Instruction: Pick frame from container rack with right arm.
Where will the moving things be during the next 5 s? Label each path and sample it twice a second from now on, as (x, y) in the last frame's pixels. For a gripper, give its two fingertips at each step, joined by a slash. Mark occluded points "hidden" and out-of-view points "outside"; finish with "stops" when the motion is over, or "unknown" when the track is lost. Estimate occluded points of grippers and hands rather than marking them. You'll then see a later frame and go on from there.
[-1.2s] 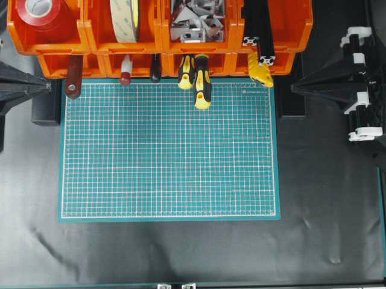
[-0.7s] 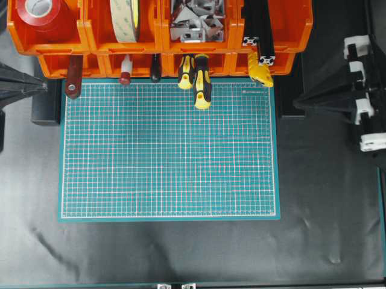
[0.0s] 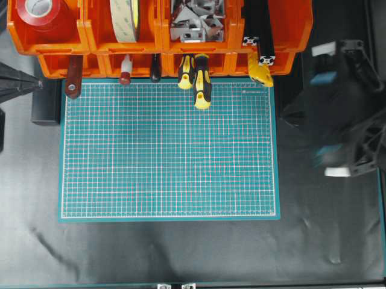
black aluminium extrusion frame: (264, 30) (264, 30) (264, 30) (264, 30) (264, 30) (264, 30) (264, 30) (272, 31) (287, 50) (267, 116) (223, 173)
robot's left gripper: (33, 73)/(33, 78) (32, 72)/(32, 77) (35, 75)/(34, 80) (35, 76)/(35, 81) (35, 74)/(34, 79) (35, 74)/(34, 79) (35, 73)/(34, 78) (35, 74)/(34, 79) (35, 73)/(34, 78) (14, 65)/(14, 71) (8, 63)/(7, 68)
robot's right gripper: (282, 121)/(281, 112) (272, 90)/(272, 84) (277, 88)/(277, 77) (272, 83)/(284, 49) (255, 73)/(264, 39) (256, 64)/(264, 30) (257, 57)/(261, 44) (263, 56)/(267, 42) (287, 83)/(294, 69) (274, 165)/(283, 156) (236, 233)/(234, 226)

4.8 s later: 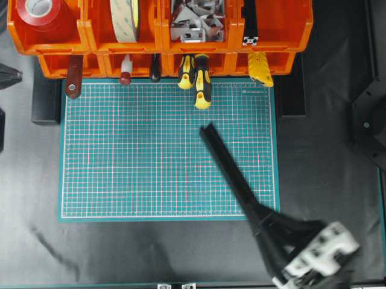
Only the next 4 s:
black aluminium extrusion frame: (233, 176) (206, 169) (179, 162) (157, 156) (156, 155) (155, 154) (161, 152) (174, 154) (185, 154)
robot's left gripper: (7, 62)/(6, 68) (7, 64)/(7, 69) (8, 73)/(6, 78) (8, 73)/(7, 79) stops
robot's right gripper: (244, 221)/(247, 213) (221, 223)/(216, 216) (182, 199)/(175, 189) (169, 185)/(163, 173) (170, 184)/(166, 169) (165, 175)/(162, 160) (168, 173)/(166, 157) (170, 186)/(164, 151) (170, 187)/(164, 153)

